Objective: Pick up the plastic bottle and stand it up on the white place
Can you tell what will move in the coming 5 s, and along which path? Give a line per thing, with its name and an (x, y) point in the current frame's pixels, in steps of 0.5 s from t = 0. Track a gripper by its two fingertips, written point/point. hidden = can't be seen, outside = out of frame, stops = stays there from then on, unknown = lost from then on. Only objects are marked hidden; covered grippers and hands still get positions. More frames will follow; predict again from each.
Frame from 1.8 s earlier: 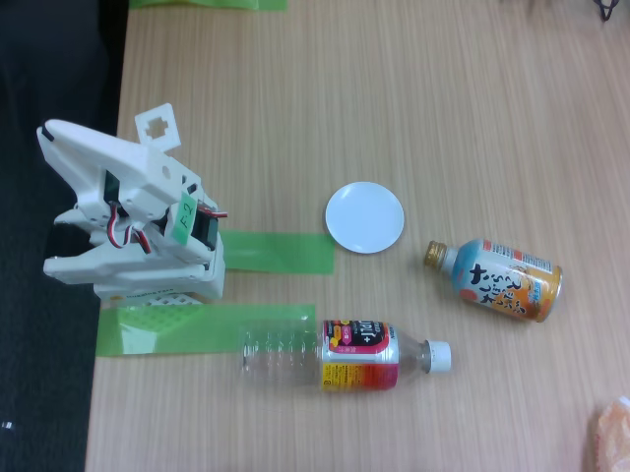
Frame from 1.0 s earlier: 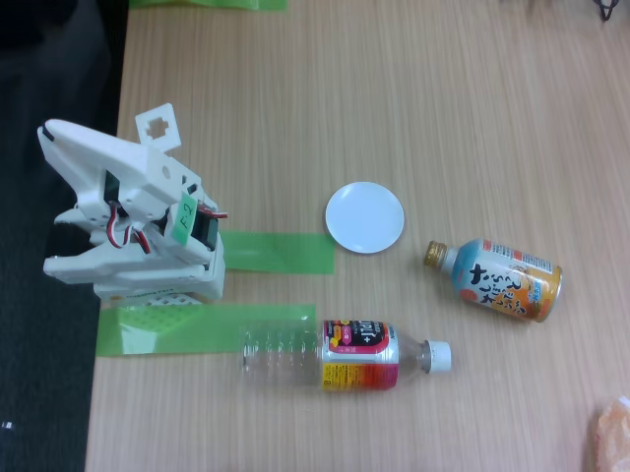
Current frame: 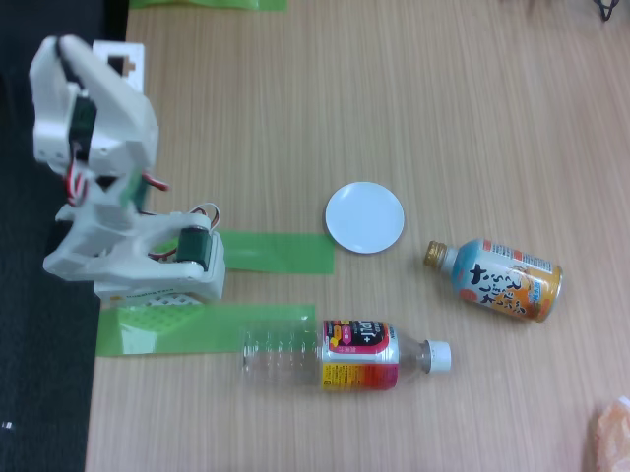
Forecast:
gripper: (62, 37)/(60, 37) (297, 115)/(257, 45) (553, 266)/(582, 194) (577, 329)/(609, 272) (535, 369)/(562, 319) (481, 360)/(509, 316) (475, 349)/(500, 306) (449, 377)/(463, 334) (436, 384)/(449, 343) (443, 391)/(456, 350) (447, 378)/(457, 338)

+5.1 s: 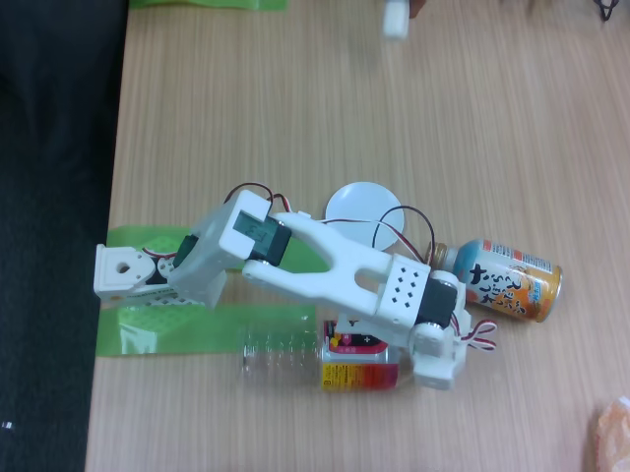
clear plastic bottle with pink and yellow label: (345, 355) (344, 354) (343, 353) (349, 345) (384, 316) (364, 268) (321, 198) (348, 165) (355, 167) (362, 168) (355, 165)
gripper: (442, 377)/(453, 337) (440, 376)/(451, 337) (440, 377)/(446, 355) (441, 377)/(447, 355) (455, 348)/(462, 324) (371, 275)/(385, 248) (314, 172)/(312, 142) (337, 125)/(329, 95) (361, 100)/(348, 77) (370, 109)/(358, 87) (369, 107)/(355, 86)

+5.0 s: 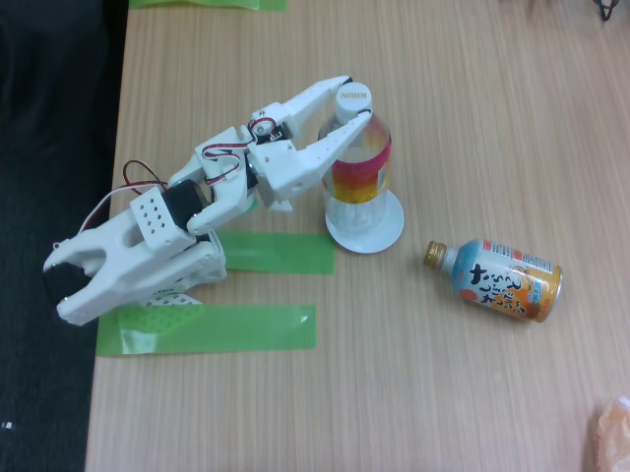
clear plastic bottle with pink and yellow label: (355, 165) (355, 165) (355, 164) (353, 161) (357, 161) (378, 171) (395, 177) (393, 172) (384, 171) (379, 171) (375, 170)
gripper: (369, 107)/(355, 86) (369, 107)/(355, 86) (369, 107)/(356, 86) (367, 108)/(355, 87) (369, 97)/(356, 75) (405, 88)/(391, 67) (424, 119)/(413, 97) (418, 108)/(408, 85) (398, 108)/(387, 85) (394, 106)/(382, 84) (395, 116)/(383, 95)

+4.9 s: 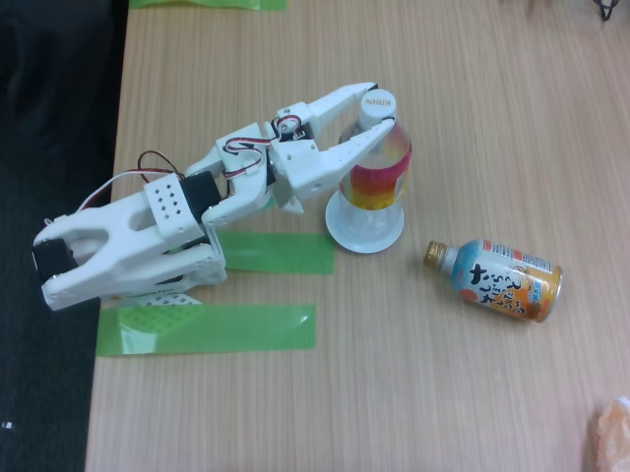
gripper: (395, 115)/(384, 94) (395, 116)/(383, 94) (395, 118)/(371, 74) (400, 128)/(378, 84) (408, 146)/(390, 98) (361, 99)/(336, 43) (380, 225)/(362, 171) (289, 186)/(225, 145) (129, 120)/(108, 114) (51, 111)/(43, 112) (49, 112)/(41, 112)

